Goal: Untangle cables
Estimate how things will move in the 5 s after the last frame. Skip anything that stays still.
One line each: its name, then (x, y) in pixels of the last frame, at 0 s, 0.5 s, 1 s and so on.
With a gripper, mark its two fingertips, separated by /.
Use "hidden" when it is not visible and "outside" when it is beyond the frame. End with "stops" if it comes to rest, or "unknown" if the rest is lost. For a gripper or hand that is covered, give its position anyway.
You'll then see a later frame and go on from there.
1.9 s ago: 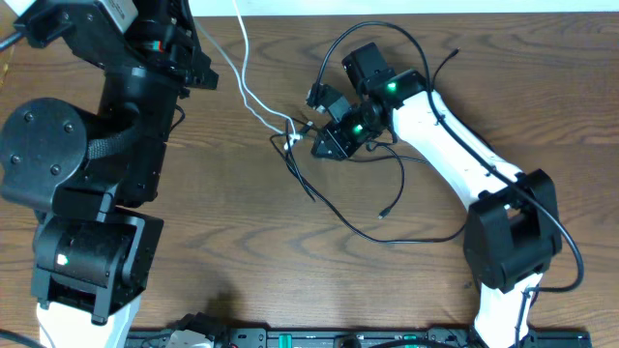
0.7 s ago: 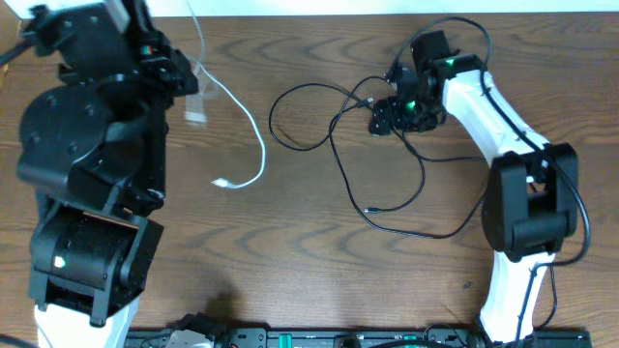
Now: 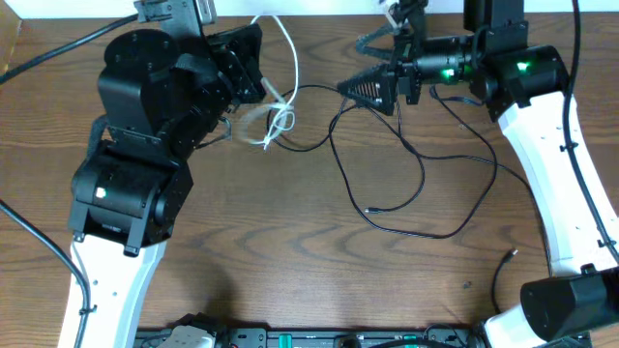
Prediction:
white cable: (275, 99) (298, 95) (281, 104) (281, 97) (314, 87) (450, 56) (511, 82) (486, 130) stops
robot's left gripper: (256, 30)/(258, 29) (274, 33)/(275, 32) (274, 31)/(276, 30) (270, 28)/(271, 28) (244, 40)/(276, 29) (246, 43)/(284, 30) (247, 43)/(285, 30) (249, 43)/(286, 30) (235, 58)/(274, 46) (223, 80)/(259, 68) (225, 80)/(262, 69)
robot's right gripper: (339, 88)/(353, 51) (293, 99)/(291, 61) (268, 89)/(270, 70) (270, 78)/(270, 78) (336, 26)/(336, 26) outside outside outside (454, 87)/(480, 87) (403, 153)/(423, 145) (403, 167)/(418, 160)

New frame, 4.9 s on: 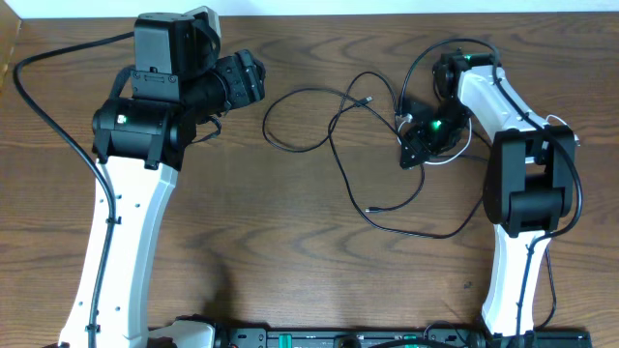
white cable: (486, 130) (484, 130) (478, 128) (456, 119) (432, 111) (425, 104) (424, 99) (426, 98) (427, 97) (418, 98) (421, 136)
longer black cable: (419, 168) (418, 167) (419, 165) (420, 162) (420, 159) (422, 158) (424, 157) (424, 157) (424, 158) (420, 162) (417, 176)
robot's left gripper: (225, 80)/(261, 69) (225, 81)/(262, 70) (227, 81)/(263, 70) (241, 83)/(275, 73) (275, 74)/(303, 67) (325, 70)/(348, 70) (348, 60)/(372, 61) (353, 63)/(379, 55) (369, 81)/(370, 80) (358, 115)/(359, 115) (355, 144)/(357, 144)
robot's right gripper: (403, 167)/(418, 160) (409, 160)/(410, 160) (414, 142)/(414, 142) (392, 119)/(392, 119) (387, 79)/(387, 79) (388, 65)/(388, 65) (397, 58)/(397, 58) (402, 56)/(402, 56) (401, 56)/(401, 56) (402, 51)/(402, 51) (418, 46)/(418, 46)

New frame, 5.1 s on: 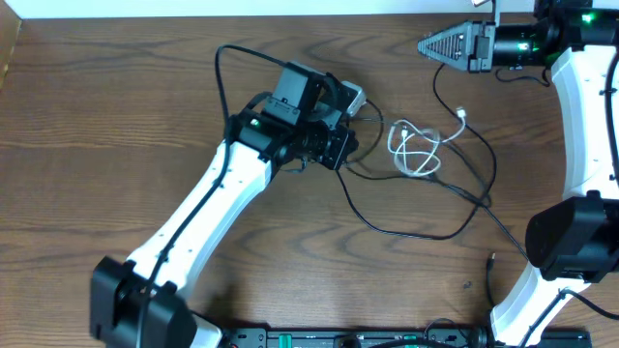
white cable: (422, 146) (420, 147) (419, 148) (419, 149) (419, 151) (419, 153) (419, 153) (425, 144) (467, 111) (505, 121) (535, 124)
longer black cable: (416, 180) (404, 180) stops
robot's left gripper: (354, 144)/(356, 145) (321, 139)/(323, 140) (312, 138)/(314, 138) stops
robot's right gripper: (418, 48)/(418, 48) (427, 66)/(434, 67) (404, 109)/(427, 115) (393, 116)/(417, 125) (388, 127)/(410, 137) (387, 141)/(407, 147) (388, 139)/(401, 143) (395, 123)/(395, 123) (536, 17)/(536, 17) outside outside

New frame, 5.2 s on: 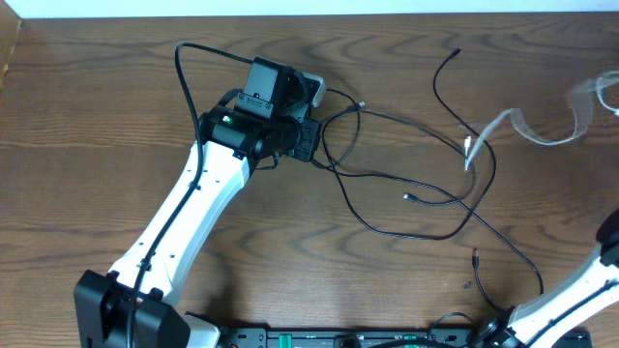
white cable: (546, 124) (509, 118) (509, 130) (509, 130) (498, 122) (534, 68) (557, 99) (545, 127) (543, 132) (541, 134) (535, 139)
longer black cable: (402, 175) (402, 175) (402, 175) (402, 175) (402, 175) (404, 159) (403, 161) (394, 165) stops
robot's left gripper: (314, 135)/(315, 136) (314, 135)/(316, 135) (314, 135)/(316, 135) (314, 135)/(315, 136) (314, 135)/(316, 136) (314, 135)/(316, 136) (307, 139)/(309, 140) (281, 136)/(283, 136) stops
robot's right gripper: outside (593, 90)/outside (459, 107)/(489, 115) (439, 129)/(463, 135) (428, 109)/(428, 109) (577, 27)/(577, 27) outside (612, 86)/outside (506, 139)/(530, 143) (482, 170)/(503, 168) (487, 183)/(487, 183)

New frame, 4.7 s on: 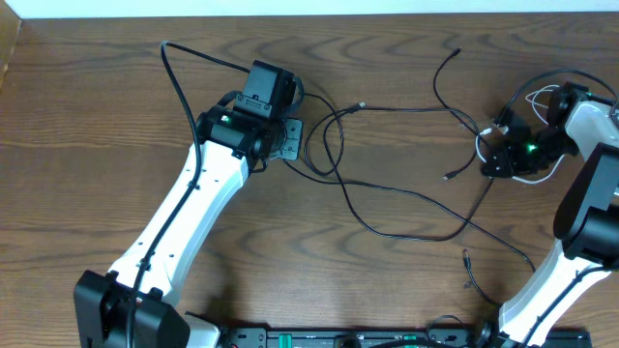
white cable: (540, 134) (536, 137) (541, 121) (530, 114) (523, 116) (515, 118) (496, 119) (517, 100) (536, 106) (532, 124) (528, 126)
shorter black cable: (414, 171) (425, 172) (436, 149) (426, 147) stops
robot's right gripper: (485, 174)/(491, 173) (497, 173)/(497, 173) (521, 104)/(521, 104) (503, 90)/(507, 94) (475, 107)/(487, 111) (457, 118)/(459, 119) (428, 126)/(428, 126) (470, 65)/(470, 65) (576, 73)/(576, 73) (534, 100)/(554, 107) (526, 104)/(546, 110)

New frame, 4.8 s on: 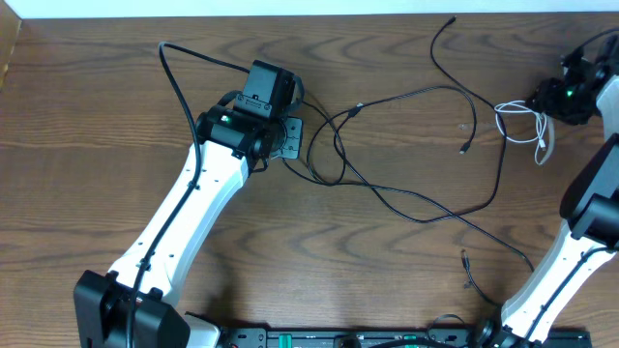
white cable: (530, 124) (526, 128) (522, 133) (541, 129) (565, 123) (580, 77) (586, 48) (570, 58) stops
shorter black cable: (426, 147) (426, 147) (426, 147) (426, 147) (426, 147) (426, 147) (426, 147) (426, 147) (422, 147) (408, 148) (395, 154)
longer black cable: (390, 163) (390, 163) (390, 163) (390, 163) (390, 163) (390, 163) (390, 163) (390, 162) (382, 155) (343, 141) (317, 143)
robot's left gripper: (282, 135)/(284, 135) (282, 135)/(284, 135) (282, 135)/(284, 135) (282, 135)/(283, 135) (283, 132)/(284, 132) (283, 131)/(285, 132) (283, 130)/(285, 130) (283, 130)/(285, 130) (293, 105)/(295, 105) (259, 56)/(261, 56) (214, 43)/(217, 44)
robot's right gripper: (529, 103)/(549, 110) (520, 102)/(542, 105) (518, 107)/(544, 108) (547, 107)/(547, 107) outside outside outside (588, 40)/outside (504, 35)/(546, 47) (428, 48)/(470, 47) (398, 59)/(440, 53)

